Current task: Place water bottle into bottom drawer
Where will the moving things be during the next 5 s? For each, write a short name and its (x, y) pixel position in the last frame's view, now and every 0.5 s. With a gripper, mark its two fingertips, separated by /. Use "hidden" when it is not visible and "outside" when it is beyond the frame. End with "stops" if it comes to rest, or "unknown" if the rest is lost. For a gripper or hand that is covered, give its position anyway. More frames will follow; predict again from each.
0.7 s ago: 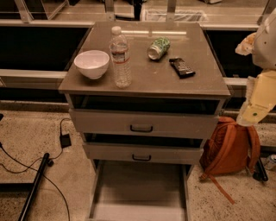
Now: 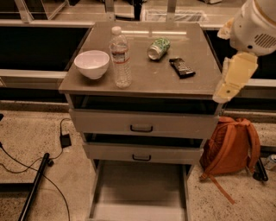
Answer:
clear plastic water bottle: (121, 59) (121, 59) (121, 59) (121, 59) (117, 62) (118, 71) (134, 85) (146, 107) (137, 131) (123, 155) (124, 169)
robot gripper with yellow fingers: (219, 100)/(219, 35) (173, 77)/(181, 23) (143, 70)/(156, 25) (122, 69)/(135, 33) (109, 69)/(118, 43) (109, 74)/(115, 55) (125, 87)/(130, 68) (135, 111)/(138, 91) (126, 135)/(129, 115) (114, 158)/(117, 140) (115, 171)/(118, 155)

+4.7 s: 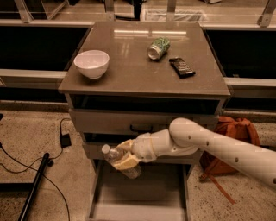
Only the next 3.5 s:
clear plastic water bottle: (122, 162) (124, 172) (126, 181) (129, 188) (138, 189) (142, 188) (144, 187) (145, 187)
robot gripper with yellow fingers: (114, 165)/(117, 148) (116, 174)/(119, 158) (118, 183)/(122, 168) (121, 189)/(125, 176) (132, 192)/(135, 178) (136, 190)/(140, 178) (138, 191)/(141, 177) (138, 191)/(141, 176)

